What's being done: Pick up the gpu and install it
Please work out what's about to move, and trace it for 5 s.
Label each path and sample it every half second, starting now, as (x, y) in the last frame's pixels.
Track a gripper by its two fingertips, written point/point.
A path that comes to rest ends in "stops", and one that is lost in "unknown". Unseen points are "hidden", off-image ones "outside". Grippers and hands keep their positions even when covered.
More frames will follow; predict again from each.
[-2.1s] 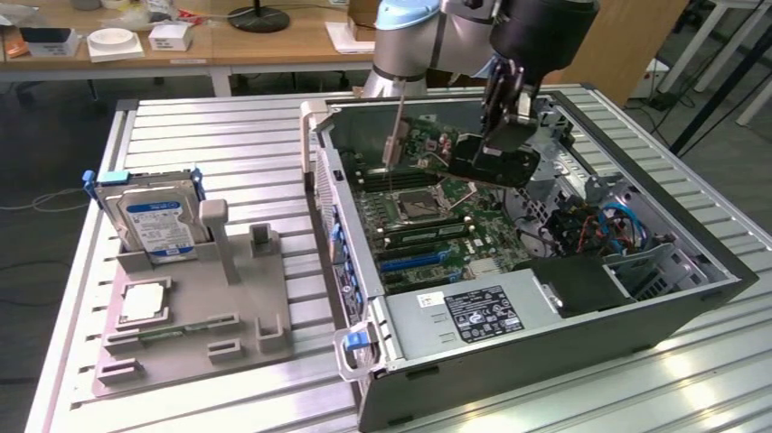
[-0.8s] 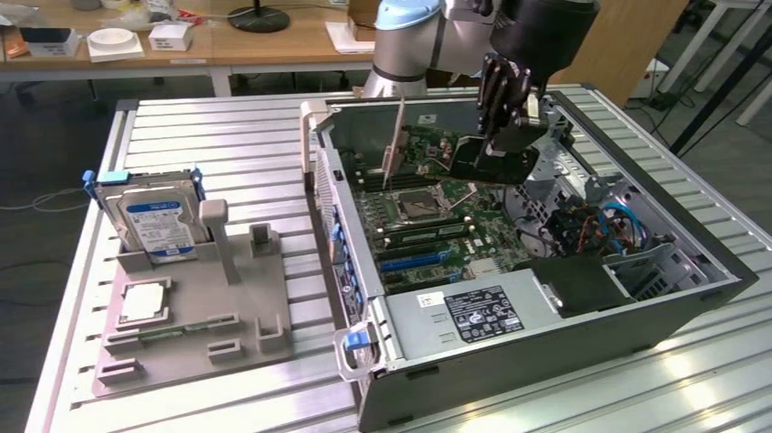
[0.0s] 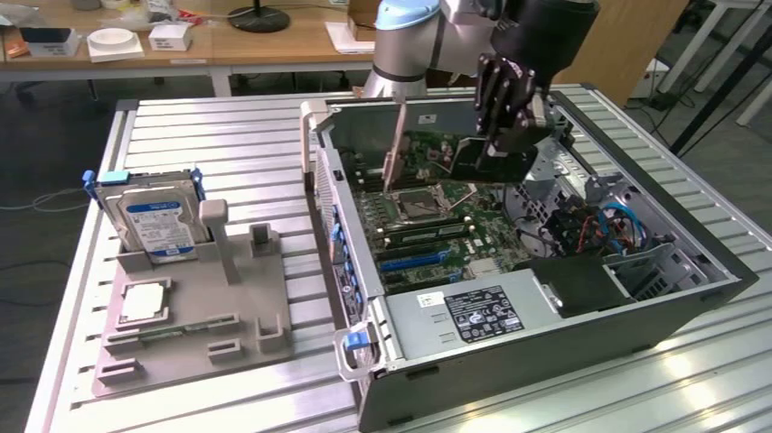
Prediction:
graphics card with black heatsink: (458, 159) (458, 160) (458, 162) (458, 163) (458, 165) (457, 171) (456, 177) (454, 183) (453, 188) (451, 194) (450, 197)
gripper: (479, 158)/(483, 168) (478, 158)/(484, 169) (478, 159)/(485, 169) (478, 160)/(484, 170) (478, 162)/(485, 172) (477, 167)/(484, 178) (476, 174)/(482, 184) (474, 180)/(480, 190) (472, 186)/(478, 196) (470, 191)/(476, 201) (468, 196)/(474, 206)

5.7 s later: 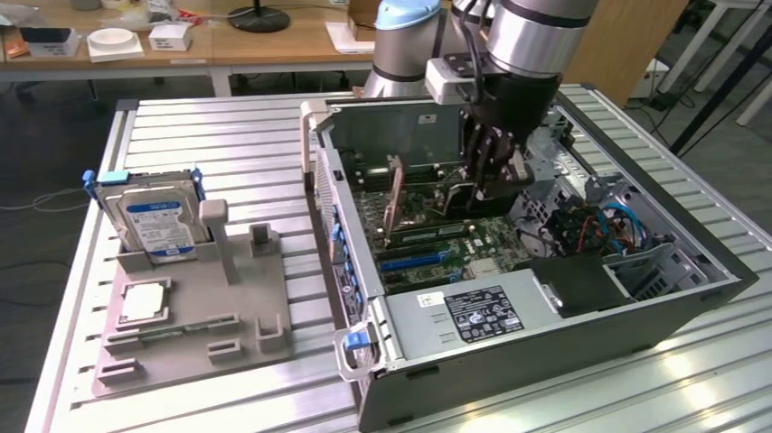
graphics card with black heatsink: (449, 202) (446, 208) (443, 213) (441, 218) (438, 222) (436, 225) (433, 228) (432, 230) (430, 233) stops
gripper: (468, 198)/(473, 208) (466, 203)/(471, 213) (462, 208)/(468, 218) (457, 214)/(462, 223) (452, 216)/(457, 226) (451, 217)/(456, 227) (448, 221)/(453, 231) (444, 226)/(449, 236) (441, 231)/(445, 240) (438, 233)/(443, 243) (436, 235)/(441, 245)

